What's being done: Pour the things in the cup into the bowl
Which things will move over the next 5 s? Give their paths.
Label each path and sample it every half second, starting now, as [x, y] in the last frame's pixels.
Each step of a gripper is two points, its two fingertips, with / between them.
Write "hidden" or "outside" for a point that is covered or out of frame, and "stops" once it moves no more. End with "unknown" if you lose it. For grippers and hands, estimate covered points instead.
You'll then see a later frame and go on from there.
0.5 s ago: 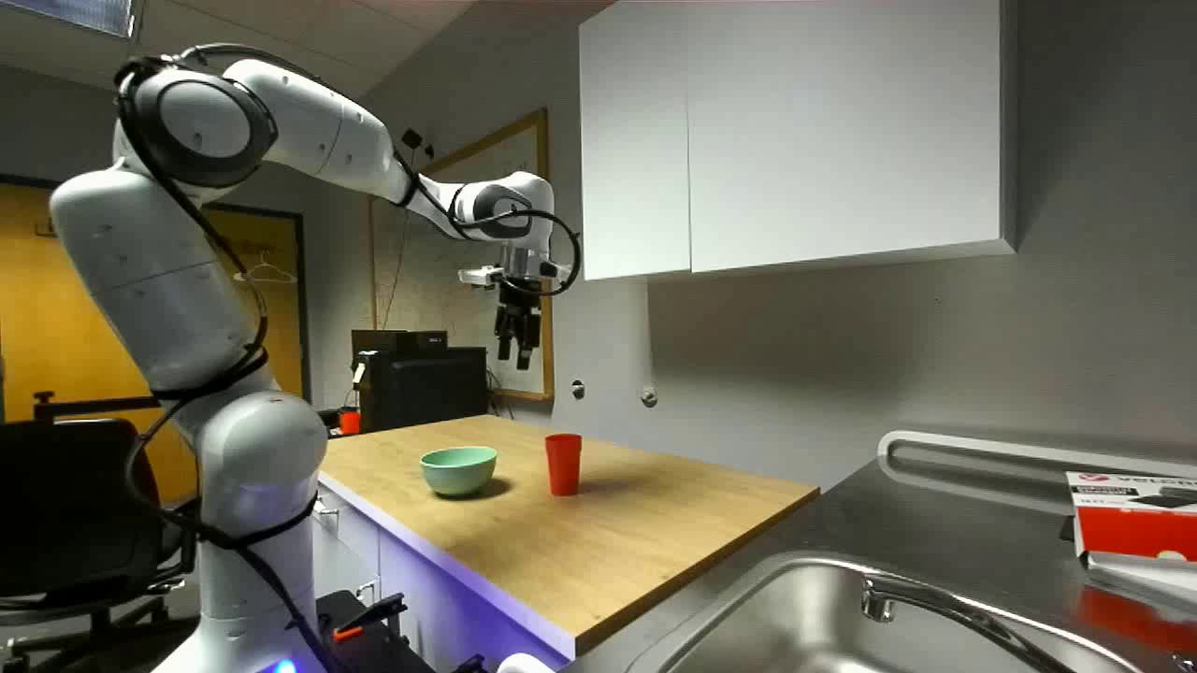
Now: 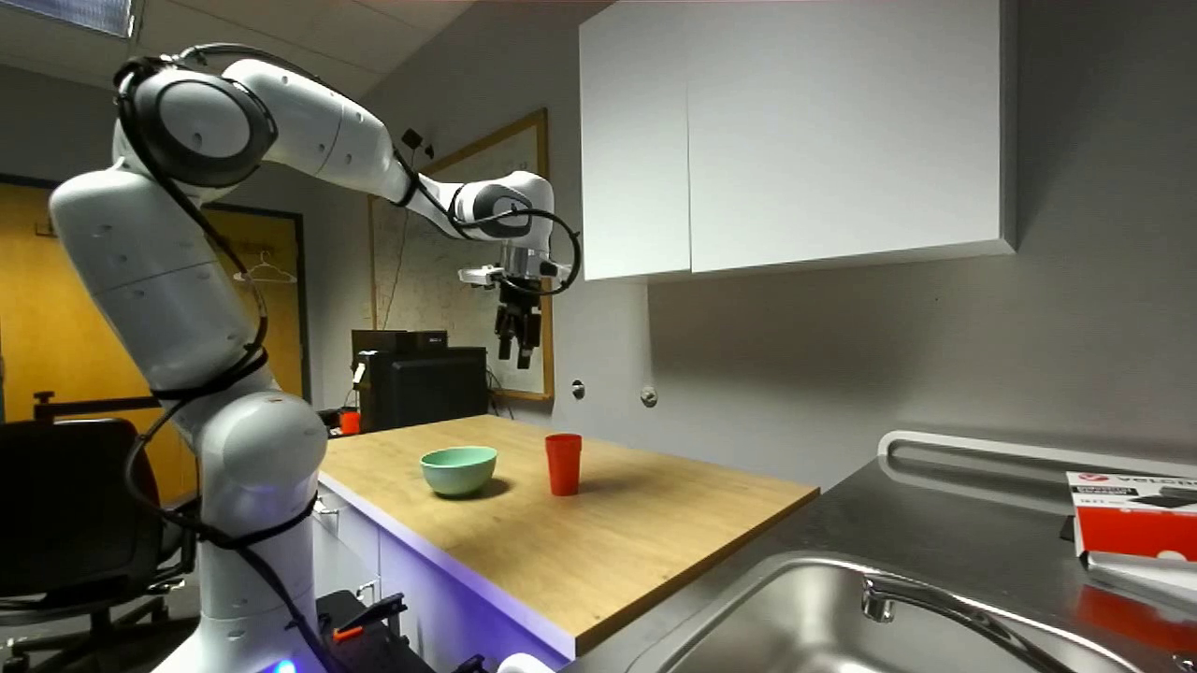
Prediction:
red plastic cup: [563, 464] [563, 464] [563, 464] [563, 464] [563, 464] [568, 460] [574, 454] [565, 438] [547, 421] [528, 417] [508, 418]
gripper: [523, 367]/[504, 359] [532, 373]/[512, 364] [566, 398]/[541, 385] [583, 434]/[559, 414] [590, 456]/[565, 435] [589, 461]/[576, 449] [588, 450]/[587, 449] [574, 427]/[573, 427] [550, 401]/[549, 401] [532, 404]/[531, 404] [488, 411]/[489, 411]

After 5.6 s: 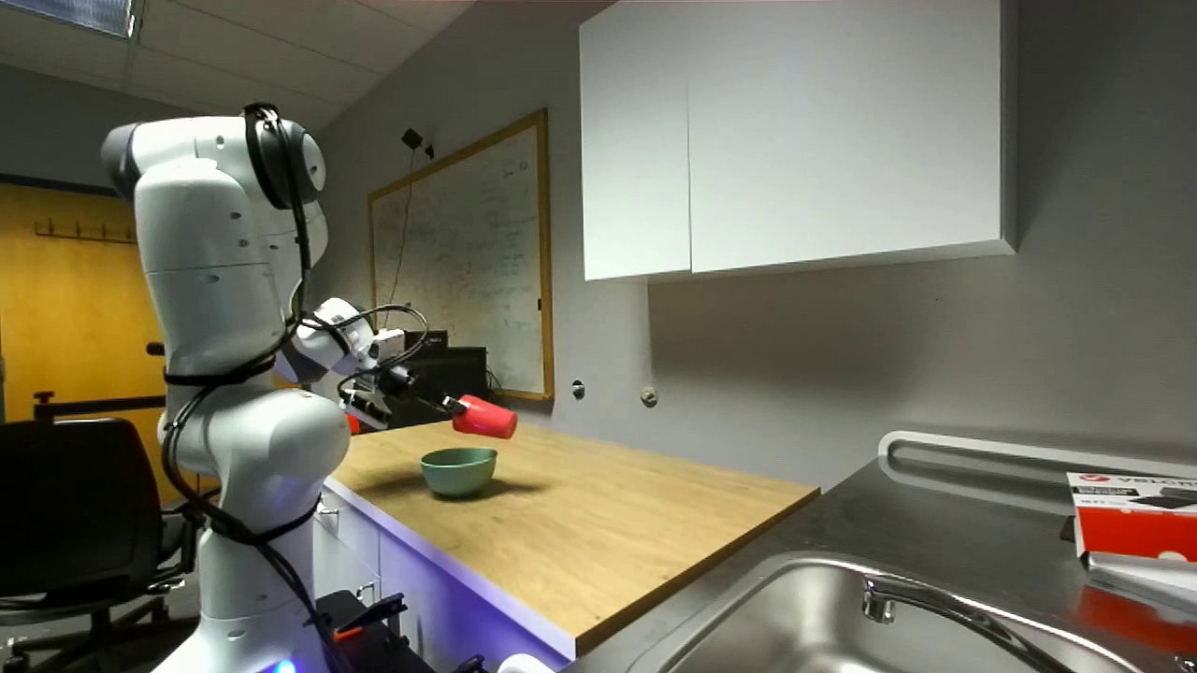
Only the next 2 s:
red plastic cup: [484, 419] [484, 398] [476, 387] [471, 382] [467, 379]
gripper: [464, 407]/[465, 408] [461, 392]/[462, 392] [451, 383]/[452, 383] [444, 379]/[445, 379] [441, 377]/[442, 378]

